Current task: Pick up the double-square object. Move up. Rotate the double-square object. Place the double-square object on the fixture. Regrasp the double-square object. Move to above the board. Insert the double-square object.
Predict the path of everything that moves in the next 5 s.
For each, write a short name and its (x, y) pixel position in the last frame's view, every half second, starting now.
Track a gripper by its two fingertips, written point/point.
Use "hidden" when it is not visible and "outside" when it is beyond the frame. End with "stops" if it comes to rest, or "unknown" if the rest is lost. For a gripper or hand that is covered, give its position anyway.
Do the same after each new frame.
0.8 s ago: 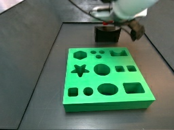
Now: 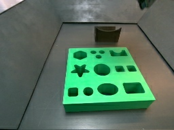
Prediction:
red double-square object: hidden hidden hidden hidden hidden hidden hidden (115, 2) (122, 7) (129, 12) (141, 16)
gripper: outside outside outside outside outside outside outside outside (124, 6)/(108, 2) (130, 12)/(117, 8) (140, 15)/(128, 10)

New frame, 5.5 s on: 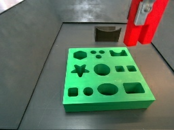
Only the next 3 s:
red double-square object: (146, 21) (143, 37) (139, 46) (136, 51) (133, 55) (131, 56) (130, 58)
gripper: (140, 25)/(131, 20) (137, 42)/(131, 35) (135, 51)/(130, 42) (132, 56)/(129, 48) (128, 61)/(125, 53) (127, 61)/(124, 53) (124, 60)/(120, 52)

